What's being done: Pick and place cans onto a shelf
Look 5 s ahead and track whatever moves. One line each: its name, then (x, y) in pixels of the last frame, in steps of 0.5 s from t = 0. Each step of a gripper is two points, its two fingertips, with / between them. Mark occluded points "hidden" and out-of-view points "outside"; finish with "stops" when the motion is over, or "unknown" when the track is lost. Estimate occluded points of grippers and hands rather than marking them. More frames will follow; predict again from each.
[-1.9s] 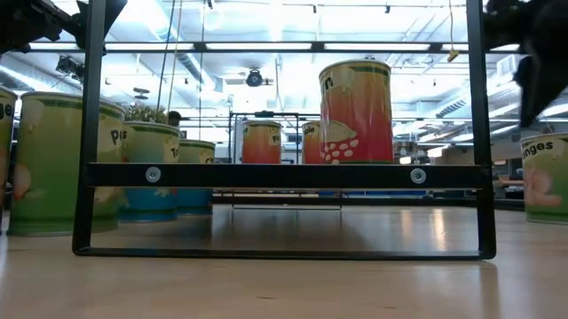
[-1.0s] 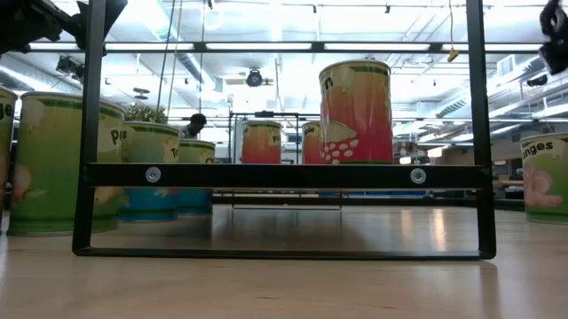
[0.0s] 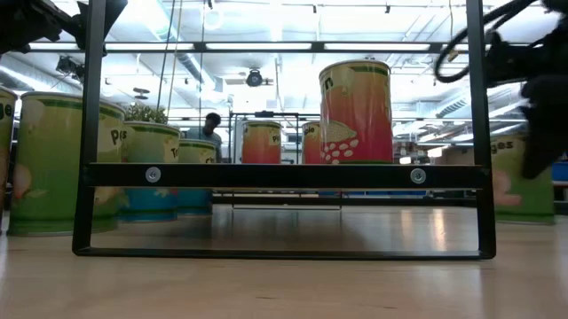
green oranges can: (520, 178) (481, 177) (467, 174) (454, 170) (431, 145) (383, 96) hidden hidden (326, 137) (324, 140) (323, 142)
robot's right gripper: (527, 178)/(530, 167) (483, 184)/(486, 171) (469, 177)/(477, 167) (453, 174)/(463, 167) (428, 143)/(437, 138) (378, 99)/(386, 101) (338, 104)/(344, 113) (332, 143)/(337, 146) (329, 126)/(335, 133) (320, 112)/(328, 118) (319, 109)/(332, 114)

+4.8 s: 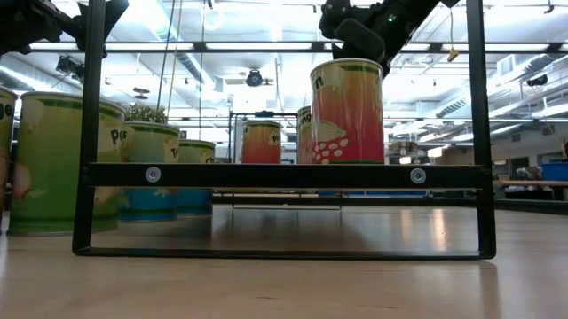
robot's left gripper: (127, 1)/outside (127, 2)/outside (130, 7)/outside (144, 81)/(146, 60) (157, 136)/(168, 124) (155, 164)/(169, 159) (159, 171)/(176, 172) (160, 179)/(178, 181) (169, 170)/(188, 170) (170, 164)/(190, 166) (172, 168)/(189, 171)
robot's right gripper: (319, 110)/(329, 114) (317, 104)/(332, 108) (291, 43)/(305, 62) (336, 34)/(345, 41) (347, 36)/(350, 42) (350, 34)/(349, 41) (347, 24)/(347, 34) (348, 20)/(347, 31) stops

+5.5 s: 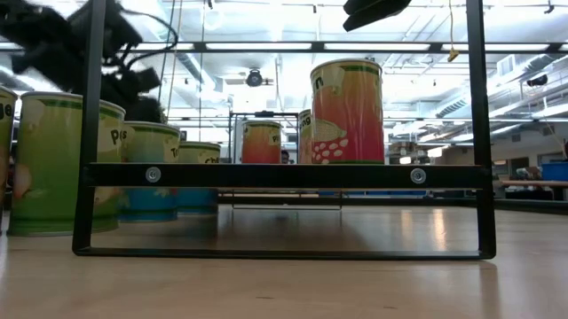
lavender peaches can: hidden hidden hidden (205, 181) (214, 180) (221, 180) stops
robot's left gripper: (162, 151)/(176, 151) (161, 135)/(171, 132) (167, 174)/(172, 175) (194, 165)/(200, 165) (207, 159)/(211, 159) (213, 155)/(215, 156) (206, 154)/(209, 161) (198, 157)/(201, 164) (189, 161)/(191, 169) (174, 169)/(173, 176) (155, 176)/(141, 179)
robot's right gripper: (346, 13)/(346, 28) (346, 13)/(346, 28) (345, 12)/(344, 27) (345, 10)/(344, 26) (346, 9)/(344, 26) (345, 9)/(344, 27) (342, 15)/(342, 32) (342, 11)/(345, 31) (350, 18)/(351, 36) (356, 15)/(353, 33) (364, 26)/(361, 41)

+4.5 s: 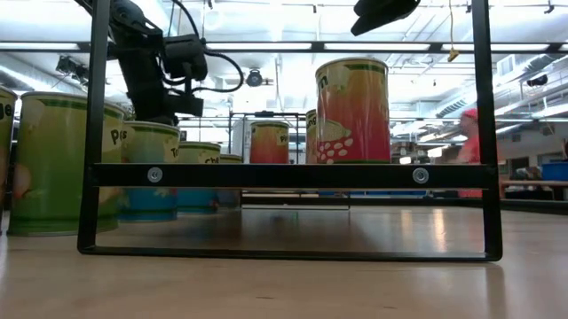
blue cherries can: (195, 178) (195, 178) (195, 178) (195, 178) (195, 178) (193, 168) (209, 117) (246, 114) (254, 133) (253, 140) (252, 140)
robot's left gripper: (174, 169)/(173, 176) (155, 176)/(141, 179) (174, 172)/(157, 172) (192, 166)/(188, 159) (201, 161)/(195, 155) (198, 156)/(192, 154) (213, 99)/(207, 88) (248, 102)/(245, 87) (255, 125)/(255, 122) (255, 126)/(254, 121) (262, 116)/(256, 117)
robot's right gripper: (356, 15)/(353, 33) (364, 26)/(361, 41) (367, 23)/(363, 38) (367, 18)/(365, 36) (368, 12)/(367, 31) (368, 12)/(367, 31) (381, 7)/(374, 27) (378, 3)/(374, 25) stops

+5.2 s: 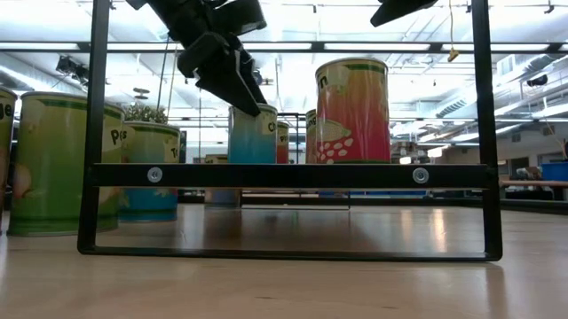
blue cherries can: (252, 140) (258, 141) (264, 141) (271, 142) stops
lavender peaches can: (223, 181) (223, 181) (223, 181) (223, 181) (223, 181) (223, 181) (221, 179) (214, 168) (207, 157) (201, 121) (201, 85)
robot's left gripper: (266, 108)/(260, 114) (245, 96)/(226, 106) (254, 100)/(242, 116) (222, 119)/(207, 130) (193, 150)/(192, 150) (206, 166)/(211, 166) (216, 170)/(219, 173) (224, 164)/(228, 167) (213, 149)/(216, 150) (206, 108)/(196, 92) (213, 83)/(192, 54)
robot's right gripper: (377, 2)/(373, 24) (376, 1)/(372, 23) outside/(371, 21) outside/(372, 20) outside/(376, 15) outside/(372, 17) outside/(372, 17) outside/(372, 17) outside/(372, 17) outside/(373, 18) (409, 24)/(400, 39)

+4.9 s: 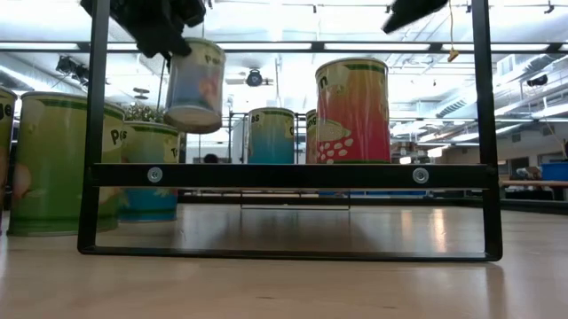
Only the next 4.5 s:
lavender peaches can: (195, 86) (225, 82) (254, 77) (255, 97) (255, 116) (256, 127) stops
robot's left gripper: (212, 82)/(191, 53) (228, 40)/(216, 13) (254, 64)/(252, 44) (257, 92)/(249, 79) (263, 113)/(258, 110) (263, 113)/(258, 111) (263, 114)/(259, 110) (264, 116)/(259, 110) (264, 117)/(258, 109) (263, 118)/(253, 106)
robot's right gripper: (392, 11)/(384, 30) (423, 27)/(419, 41) (413, 34)/(410, 48) (401, 25)/(398, 45) (408, 12)/(398, 37) (403, 31)/(395, 49) stops

